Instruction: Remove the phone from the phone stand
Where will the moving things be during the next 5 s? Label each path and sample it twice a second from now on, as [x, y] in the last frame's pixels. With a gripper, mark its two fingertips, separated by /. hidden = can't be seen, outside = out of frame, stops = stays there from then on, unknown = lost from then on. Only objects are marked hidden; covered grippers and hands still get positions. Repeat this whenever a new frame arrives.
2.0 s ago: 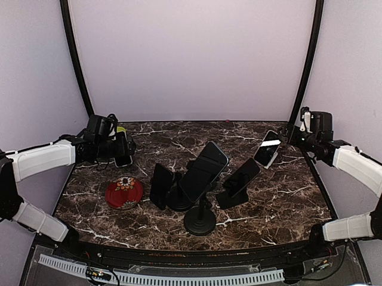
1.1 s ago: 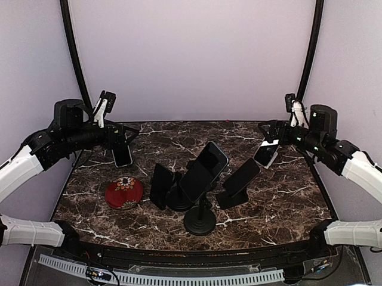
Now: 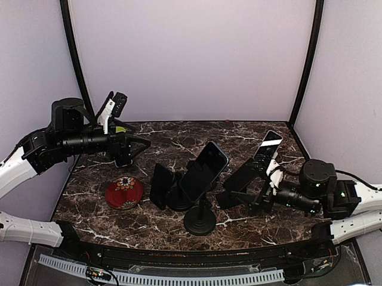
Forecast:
robot's left gripper: [136, 130]/[150, 144] [142, 131]/[156, 146] [141, 132]/[156, 146] [142, 134]/[156, 147] [143, 135]/[157, 148] [144, 138]/[158, 152] [148, 143]/[162, 158] [149, 150]/[165, 167] [153, 157]/[168, 174] [160, 169]/[174, 192] [171, 186]/[190, 214]
robot's right gripper: [232, 193]/[246, 166] [218, 194]/[233, 167] [208, 192]/[223, 168] [207, 189]/[220, 168] [206, 188]/[218, 170] [205, 192]/[216, 175] [207, 191]/[215, 179] [207, 188]/[215, 178] [206, 187]/[213, 178] [209, 184]/[212, 180] [211, 181]/[213, 179]

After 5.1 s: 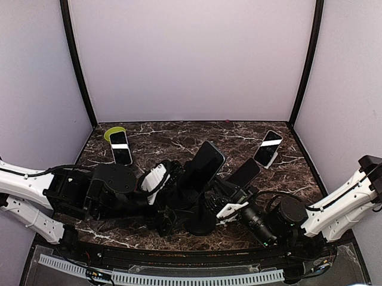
black phone with blue edge: [201, 170] [204, 171] [204, 171] [204, 170] [203, 170] [202, 170] [202, 170] [203, 170] [204, 170] [200, 169] [193, 167]
robot's left gripper: [174, 186]/[193, 214] [174, 180]/[194, 208] [181, 181]/[197, 205] [188, 182]/[201, 202] [189, 183]/[202, 202] [177, 174]/[195, 199] [186, 177]/[205, 203] [187, 173]/[207, 194] [190, 176]/[206, 194] [182, 175]/[198, 191] [181, 176]/[195, 193]
robot's right gripper: [210, 181]/[213, 177] [213, 189]/[223, 175] [209, 195]/[218, 181] [207, 192]/[216, 178] [207, 188]/[213, 179] [207, 188]/[213, 179] [207, 188]/[213, 179] [208, 188]/[214, 180] [211, 189]/[217, 180] [215, 189]/[217, 185] [213, 191]/[220, 180]

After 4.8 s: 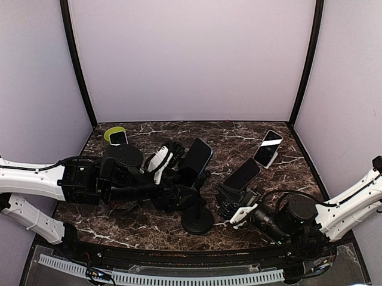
black phone with blue edge: [193, 166] [193, 169] [194, 170] [195, 170] [195, 170] [193, 174] [191, 162] [182, 147] [172, 110] [161, 101] [156, 135]
robot's left gripper: [180, 175]/[195, 191] [181, 178]/[194, 196] [182, 180]/[195, 198] [182, 180]/[195, 199] [184, 181]/[196, 199] [181, 183]/[193, 202] [183, 174]/[192, 194] [176, 165]/[185, 187] [158, 113]/[176, 122] [151, 112]/[168, 115] [145, 149]/[161, 152]
robot's right gripper: [217, 186]/[217, 186] [208, 189]/[218, 174] [198, 195]/[207, 179] [197, 192]/[204, 178] [197, 187]/[202, 178] [199, 189]/[204, 180] [202, 186]/[207, 177] [203, 184]/[209, 176] stops

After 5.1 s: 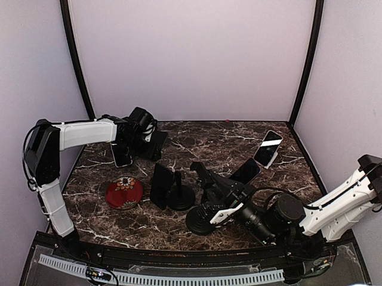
black phone with blue edge: [155, 145] [155, 155] [154, 165] [156, 169] stops
tall black round-base phone stand: [201, 198] [203, 197] [204, 196] [203, 189] [203, 171] [204, 142] [203, 115] [184, 107] [174, 121] [169, 121] [167, 123]
robot's left gripper: [144, 154]/[160, 157] [146, 164]/[161, 167] [145, 174]/[161, 176] [143, 172]/[162, 174] [143, 157]/[164, 159] [142, 147]/[163, 149] [140, 137]/[162, 139] [135, 126]/[157, 126] [133, 121]/[156, 120] stops
robot's right gripper: [205, 183]/[210, 175] [205, 182]/[210, 174] [205, 179]/[210, 171] [205, 175]/[211, 167] [211, 154]/[218, 146] [215, 119]/[223, 110] [211, 84]/[218, 77] [183, 81]/[188, 76] [172, 98]/[176, 93] [167, 97]/[171, 92] [164, 103]/[170, 95]

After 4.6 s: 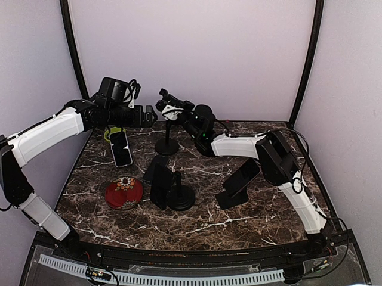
robot's left gripper: [134, 118]/[156, 118] [134, 119]/[156, 119] [132, 119]/[154, 118] [126, 116]/[148, 115] [119, 115]/[140, 114] [125, 141]/[141, 145] [138, 154]/[153, 156] [139, 148]/[156, 148] [139, 143]/[156, 142] stops
robot's right gripper: [167, 101]/[170, 96] [163, 104]/[171, 94] [161, 107]/[174, 91] [166, 99]/[185, 79] [201, 64]/[230, 46] [211, 145]/[226, 122] [193, 205]/[199, 187] [178, 199]/[183, 184] [175, 199]/[178, 185] [172, 198]/[175, 185] [172, 193]/[176, 182]

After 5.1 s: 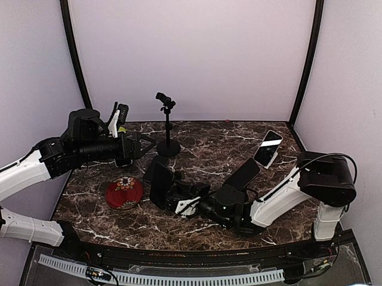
robot's left gripper: [138, 144]/[156, 143] [138, 145]/[156, 143] [138, 145]/[156, 143] [138, 145]/[156, 144] [143, 156]/[162, 158] [150, 167]/[172, 175] [155, 170]/[177, 180] [155, 171]/[175, 179] [156, 170]/[174, 178] [157, 169]/[175, 179] [160, 167]/[177, 179]
robot's right gripper: [172, 193]/[175, 181] [170, 196]/[174, 183] [169, 199]/[173, 186] [168, 197]/[171, 187] [168, 196]/[171, 189] [168, 196]/[171, 190] [169, 196]/[171, 190] [170, 197]/[172, 190] [171, 197]/[173, 191] stops

